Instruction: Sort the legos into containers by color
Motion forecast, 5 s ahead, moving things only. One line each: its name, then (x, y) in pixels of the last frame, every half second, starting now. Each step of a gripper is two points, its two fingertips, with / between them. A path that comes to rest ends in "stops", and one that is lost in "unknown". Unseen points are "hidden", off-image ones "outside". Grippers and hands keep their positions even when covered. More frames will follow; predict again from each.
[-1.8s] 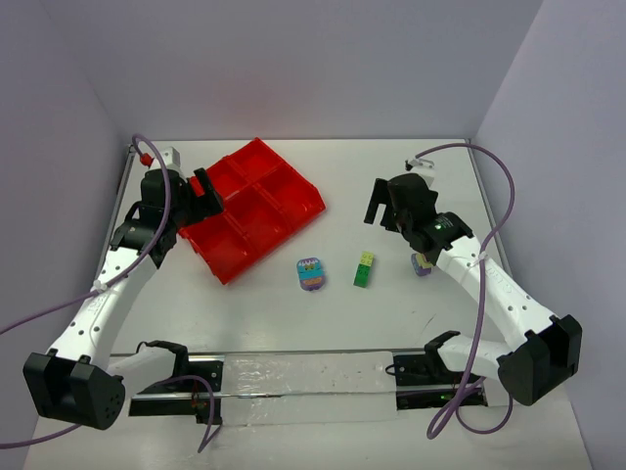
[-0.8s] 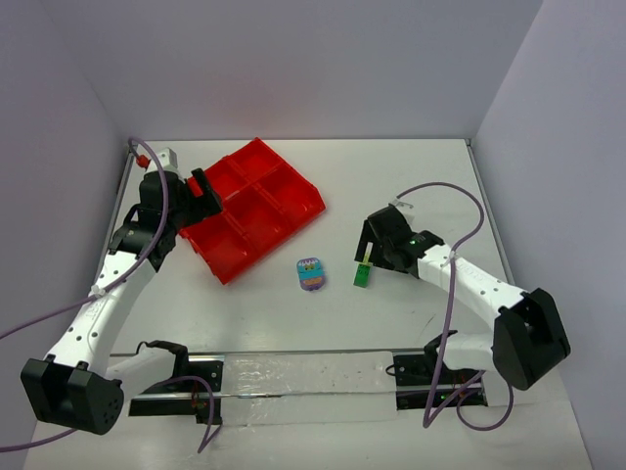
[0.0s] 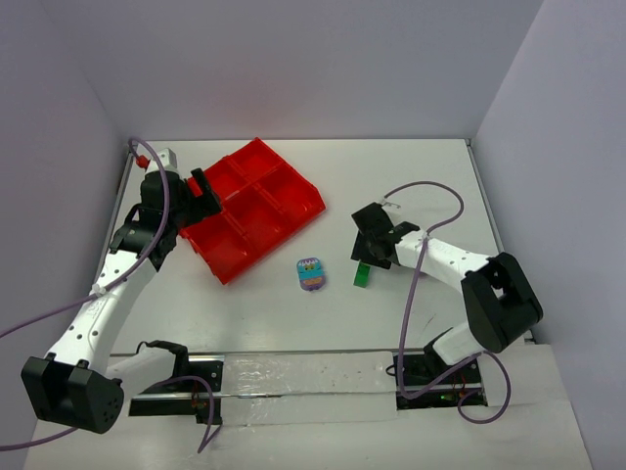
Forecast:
lime curved brick: hidden hidden (316, 230) (303, 224) (298, 225) (295, 226) (292, 227) (292, 226) (291, 225) (303, 217) (314, 203)
long teal brick: hidden hidden (309, 237) (295, 231) (290, 231) (288, 233) (286, 233) (285, 233) (285, 233) (285, 235) (274, 228)
large green brick: (362, 276) (361, 274) (330, 258) (305, 248) (300, 248) (297, 249) (294, 251) (294, 250) (294, 250) (294, 253) (282, 246)
small green brick: (362, 273) (362, 271) (337, 257) (314, 248) (309, 248) (307, 249) (304, 250) (303, 249) (302, 249) (302, 251) (290, 243)
robot's left gripper: (186, 210)/(217, 197) (189, 210)/(220, 198) (198, 215)/(229, 205) (248, 214)/(268, 212) (272, 234)/(277, 231) (286, 235)/(286, 234) (291, 231)/(289, 231) (290, 232)/(290, 231) stops
robot's right gripper: (358, 257)/(376, 262) (360, 256)/(371, 259) (329, 238)/(339, 238) (303, 226)/(309, 224) (300, 226)/(304, 225) (297, 226)/(300, 226) (296, 226)/(298, 226) (295, 226)/(299, 226) (292, 225)/(297, 224) (290, 228)/(293, 227) (311, 205)/(316, 207)

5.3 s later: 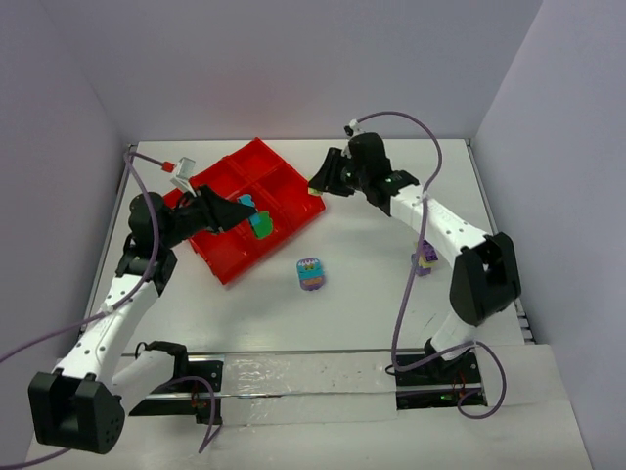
lime curved brick: (315, 189) (300, 195) (276, 197) stops
long teal brick: (249, 210) (238, 207) (238, 209) (243, 209) (255, 213) (256, 213) (256, 213) (255, 212) (244, 208) (227, 208) (217, 220)
large green brick: (260, 226) (249, 222) (249, 224) (251, 225) (263, 232) (264, 232) (264, 232) (265, 230) (270, 216) (278, 208) (290, 212)
small green brick: (268, 224) (256, 220) (256, 222) (259, 224) (270, 231) (272, 231) (272, 231) (273, 229) (274, 217) (278, 211) (290, 215)
robot's left gripper: (250, 208)/(255, 208) (235, 205)/(242, 204) (235, 208)/(242, 206) (240, 207)/(246, 206) (257, 211)/(260, 212) (259, 210)/(261, 212) (259, 211)/(261, 213) (258, 210)/(260, 212) (250, 209)/(254, 210) (227, 205)/(233, 203) (208, 222)/(216, 216)
robot's right gripper: (310, 185)/(320, 187) (295, 192)/(306, 193) (284, 187)/(308, 189) (290, 204)/(309, 198) (282, 229)/(287, 219) (273, 235)/(276, 226) (268, 233)/(268, 228) (267, 231)/(267, 228) (278, 217)/(284, 217) (275, 208)/(283, 208) (293, 210)/(302, 210)

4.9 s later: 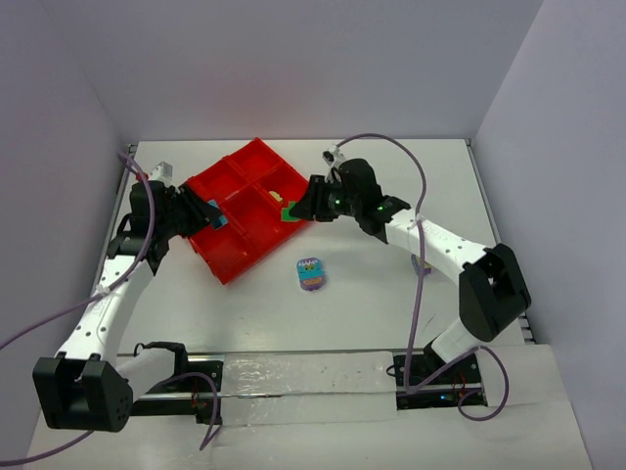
long teal brick: (216, 213) (219, 237) (226, 243) stops
large green brick: (289, 212) (292, 211) (282, 216) (278, 218) (278, 217) (279, 212) (267, 200) (257, 215) (251, 218) stops
small green brick: (289, 215) (292, 214) (282, 220) (271, 223) (266, 223) (254, 222) (228, 211) (226, 206) (244, 200) (259, 203) (262, 215)
robot's left gripper: (212, 217)/(220, 211) (200, 240)/(221, 221) (226, 215)/(244, 205) (262, 224)/(268, 225) (270, 225)/(272, 226) (252, 219)/(256, 219) (224, 214)/(229, 210) (221, 208)/(227, 202) (245, 198)/(252, 193) (255, 203)/(264, 198) (249, 213)/(271, 200)
robot's right gripper: (291, 212)/(299, 212) (296, 210)/(305, 210) (286, 216)/(293, 215) (277, 219)/(280, 217) (275, 224)/(277, 221) (278, 212)/(284, 211) (260, 200)/(269, 200) (246, 208)/(269, 207) (319, 192)/(345, 197) (338, 218)/(365, 222) (338, 233)/(366, 237)

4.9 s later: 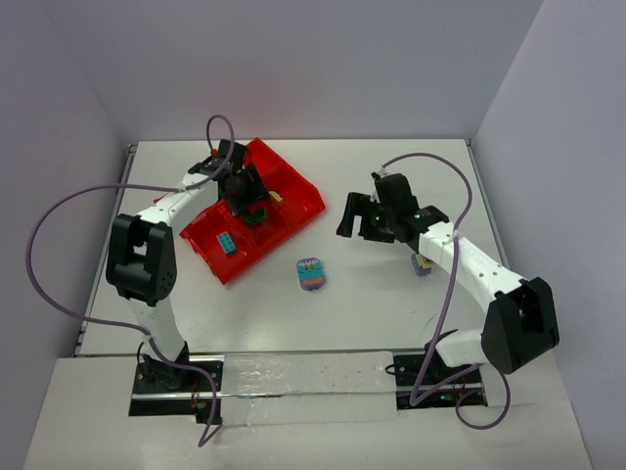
small green brick: (260, 213) (273, 228) (273, 228) (273, 228) (266, 235) (265, 236) (265, 236) hidden hidden hidden hidden
robot's left gripper: (251, 212)/(270, 202) (248, 203)/(270, 191) (256, 200)/(276, 187) (264, 204)/(273, 199) (261, 211)/(271, 206) (255, 214)/(278, 207) (290, 249)/(320, 250) (294, 262)/(323, 259) (295, 266)/(319, 263) (289, 266)/(318, 264) (293, 271)/(320, 265)
robot's right gripper: (338, 231)/(366, 235) (340, 232)/(368, 236) (344, 227)/(373, 231) (344, 228)/(373, 232) (339, 232)/(368, 236) (336, 234)/(365, 237) (344, 226)/(374, 231) stops

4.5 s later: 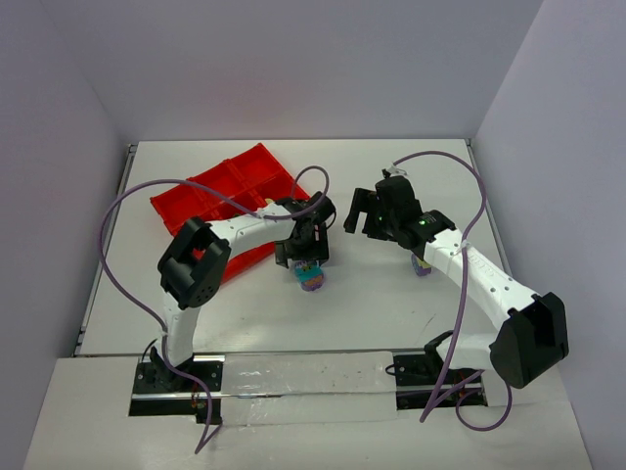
rounded teal printed brick: (306, 266) (307, 266) (307, 266) (306, 265) (302, 227) (308, 220) (308, 220) (309, 220) (301, 214) (274, 193) (208, 175)
teal, brown and purple brick stack: (311, 280) (311, 280) (311, 280) (310, 279) (308, 239) (316, 232) (317, 231) (319, 233) (323, 240) (345, 243) (358, 240)
robot's left gripper: (289, 266)/(318, 264) (293, 271)/(320, 265) (294, 273)/(319, 267) (294, 271)/(315, 266) (293, 231)/(313, 221) (304, 227)/(323, 214) (304, 226)/(323, 214) (303, 224)/(322, 211) (292, 221)/(310, 207) (268, 197)/(288, 185) (199, 176)/(219, 164)
robot's right gripper: (346, 224)/(377, 230) (346, 224)/(377, 230) (345, 225)/(376, 231) (345, 226)/(376, 231) (336, 225)/(361, 231) (310, 229)/(332, 234) (307, 223)/(322, 228) (310, 222)/(318, 225) (316, 233)/(324, 236) (340, 233)/(350, 236) (354, 230)/(364, 233)

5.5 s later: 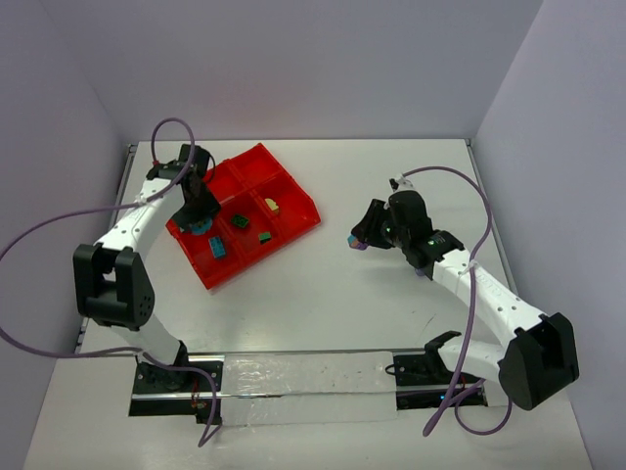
rounded teal printed brick: (201, 225) (205, 243) (202, 245) stops
teal, brown and purple brick stack: (359, 240) (356, 233) (334, 232) (321, 228) (317, 223) (317, 222) (317, 222) (317, 222) (317, 221) (316, 218) (313, 215)
robot's left gripper: (191, 231)/(211, 219) (189, 241)/(214, 224) (241, 200)/(265, 188) (299, 211)/(306, 207) (302, 216)/(304, 213) (308, 217)/(308, 215) (309, 218)/(309, 215) (309, 220)/(310, 217) (306, 219)/(309, 213) (305, 220)/(306, 214) (305, 223)/(301, 217)
robot's right gripper: (354, 230)/(364, 233) (350, 221)/(360, 224) (328, 218)/(336, 219) (314, 218)/(319, 217) (310, 210)/(315, 212) (309, 209)/(313, 212) (308, 209)/(313, 212) (308, 210)/(313, 213) (310, 209)/(314, 210) (309, 206)/(312, 207) (304, 205)/(306, 205)

